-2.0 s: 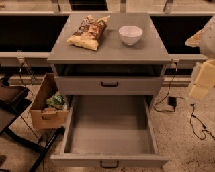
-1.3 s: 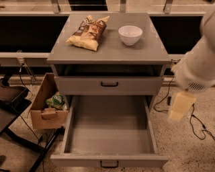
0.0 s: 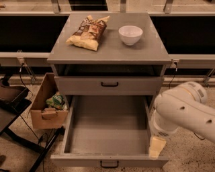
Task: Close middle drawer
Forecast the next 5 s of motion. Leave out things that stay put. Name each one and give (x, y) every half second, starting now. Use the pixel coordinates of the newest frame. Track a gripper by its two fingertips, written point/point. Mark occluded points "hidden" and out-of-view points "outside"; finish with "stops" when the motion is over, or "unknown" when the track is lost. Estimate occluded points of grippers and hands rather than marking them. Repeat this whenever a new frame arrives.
gray drawer with black handle: (110, 132) (110, 132) (110, 132) (110, 132) (110, 130) (110, 127) (110, 125) (110, 123) (110, 121) (110, 119) (110, 117)
robot gripper: (153, 159)/(151, 150) (147, 169)/(146, 166) outside outside outside outside (132, 171)/(128, 165) (133, 165)/(129, 159) (134, 157)/(130, 152) (132, 152)/(129, 147) (130, 146)/(127, 142)

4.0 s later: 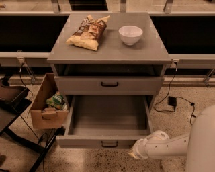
gray drawer with black handle: (110, 121) (110, 119) (110, 117) (110, 116) (110, 113) (110, 110) (110, 107) (110, 105) stops
robot gripper: (134, 157)/(130, 152) (132, 152)/(129, 147) (130, 146)/(127, 142) (128, 145)/(126, 140) (125, 139)/(122, 135) (125, 133)/(123, 128) (125, 126)/(124, 122) (126, 120)/(125, 115) (127, 118)/(126, 113) (127, 118)/(126, 113) (124, 123)/(127, 112)

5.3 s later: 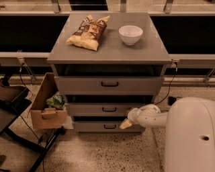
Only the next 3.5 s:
robot gripper: (121, 127)/(129, 111) (123, 124)/(129, 111) (130, 117)/(131, 111) (135, 121)/(135, 114) (139, 125)/(140, 117) (147, 102)/(147, 93) (167, 74)/(165, 64) (198, 83)/(193, 75)

